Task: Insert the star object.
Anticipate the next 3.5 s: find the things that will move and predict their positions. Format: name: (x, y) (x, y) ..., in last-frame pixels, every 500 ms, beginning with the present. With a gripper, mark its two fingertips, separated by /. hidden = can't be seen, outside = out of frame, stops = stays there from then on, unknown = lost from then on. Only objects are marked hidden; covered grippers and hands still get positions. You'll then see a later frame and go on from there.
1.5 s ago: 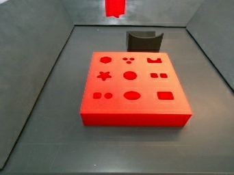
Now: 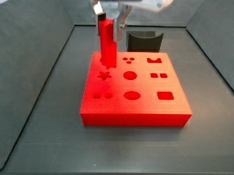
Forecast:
red star peg: (108, 43) (107, 46) (106, 53) (108, 58) (104, 59) (103, 62) (101, 67) (100, 71)
robot gripper: (100, 35)/(116, 42) (99, 38)/(114, 45) (97, 46)/(114, 50) (98, 51)/(117, 56) (95, 52)/(113, 57) (94, 57)/(111, 61) (93, 63)/(110, 67) (92, 69)/(108, 73)

